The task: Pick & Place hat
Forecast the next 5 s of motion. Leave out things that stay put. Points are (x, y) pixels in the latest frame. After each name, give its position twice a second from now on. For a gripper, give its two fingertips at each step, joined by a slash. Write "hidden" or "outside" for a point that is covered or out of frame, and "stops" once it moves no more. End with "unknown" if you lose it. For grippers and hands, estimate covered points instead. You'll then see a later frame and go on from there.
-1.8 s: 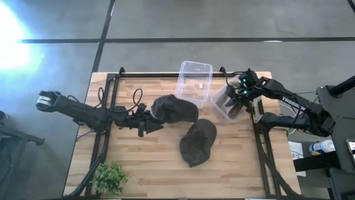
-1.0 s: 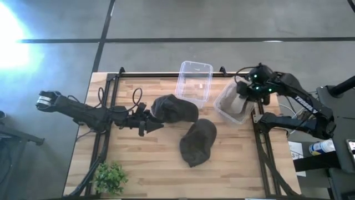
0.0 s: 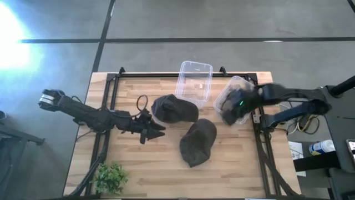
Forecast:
black baseball cap: (198, 143) (192, 146) (185, 149) (176, 150) (163, 149) (165, 150) (166, 150) (167, 150) stops
robot's left gripper: (165, 129)/(164, 134) (170, 143)/(171, 148) (181, 149)/(182, 154) (165, 155)/(169, 160) (152, 147)/(157, 152) (161, 143)/(166, 146) (163, 149)/(168, 152) (171, 148)/(176, 152) stops
robot's right gripper: (224, 119)/(227, 117) (216, 146)/(221, 144) (203, 148)/(207, 146) (186, 157)/(187, 155) (189, 152)/(192, 151) (189, 145)/(192, 144) (189, 141)/(193, 140) (187, 144)/(189, 143) (192, 142)/(196, 141) (193, 140)/(196, 140) (194, 137)/(197, 136)

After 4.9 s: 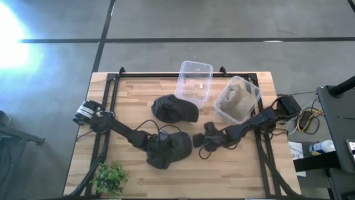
black baseball cap: (169, 150) (170, 150) (171, 149) (173, 149) (179, 135) (199, 96) (202, 82) (194, 85) stops
robot's left gripper: (168, 148)/(174, 152) (169, 146)/(175, 150) (172, 146)/(176, 150) (176, 146)/(181, 150) (176, 141)/(179, 144) (169, 130)/(170, 135) (168, 129)/(170, 134) (163, 133)/(166, 138) (159, 132)/(163, 137) (158, 124)/(162, 130) (158, 107)/(163, 113)
robot's right gripper: (194, 138)/(197, 137) (189, 143)/(192, 143) (182, 147)/(184, 145) (183, 148)/(183, 148) (185, 141)/(185, 141) (206, 104)/(206, 104) (204, 85)/(204, 85) (196, 86)/(196, 86) (206, 79)/(211, 77) (204, 100)/(209, 96) (196, 132)/(200, 129)

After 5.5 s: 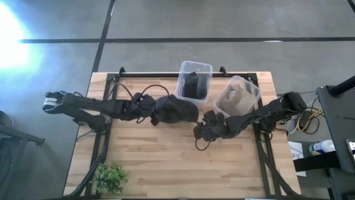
black baseball cap: (195, 86) (195, 86) (195, 86) (195, 86) (195, 86) (195, 86) (194, 86) (195, 93) stops
black baseball cap: (174, 109) (173, 110) (170, 111) (173, 109) (185, 89) (197, 69) (195, 79) (195, 88) stops
clear plastic bin: (194, 84) (194, 84) (194, 84) (194, 84) (194, 84) (194, 84) (194, 84) (195, 91) stops
robot's left gripper: (156, 103)/(161, 108) (155, 107)/(160, 112) (157, 107)/(161, 112) (163, 112)/(167, 116) (162, 109)/(165, 114) (155, 107)/(157, 113) (159, 110)/(161, 116) stops
robot's right gripper: (197, 123)/(202, 120) (191, 119)/(195, 116) (182, 115)/(186, 111) (174, 120)/(176, 118) (180, 115)/(180, 115) (201, 81)/(201, 81) (201, 84)/(201, 84) (195, 94)/(196, 95) (194, 97)/(196, 98) (194, 91)/(196, 91) (195, 83)/(198, 82)

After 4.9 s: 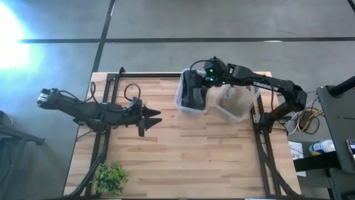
robot's left gripper: (160, 112)/(161, 118) (159, 111)/(159, 117) (159, 112)/(160, 118) (159, 112)/(160, 118) (159, 113)/(159, 119) (158, 112)/(159, 118) (155, 115)/(155, 122) (148, 116)/(145, 123) (144, 115)/(142, 122) (146, 120)/(146, 127) (142, 120)/(141, 126)
robot's right gripper: (194, 84)/(197, 84) (203, 80)/(206, 79) (198, 87)/(201, 86) (196, 89)/(200, 88) (202, 83)/(206, 81) (207, 80)/(211, 78) (212, 101)/(215, 98) (223, 111)/(224, 108) (226, 118)/(226, 115) (224, 121)/(224, 118) (231, 113)/(231, 108)

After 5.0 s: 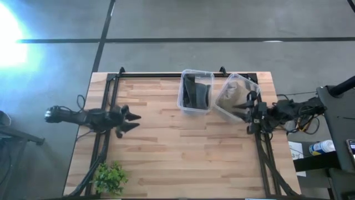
robot's left gripper: (142, 120)/(141, 126) (140, 116)/(138, 122) (140, 116)/(139, 122) (140, 116)/(139, 122) (140, 116)/(139, 122) (140, 116)/(139, 122) (140, 116)/(139, 122) (140, 116)/(139, 122) (140, 111)/(140, 118) stops
robot's right gripper: (231, 113)/(231, 108) (231, 132)/(229, 126) (231, 133)/(230, 129) (232, 133)/(230, 128) (233, 129)/(231, 125) (230, 131)/(228, 127) stops

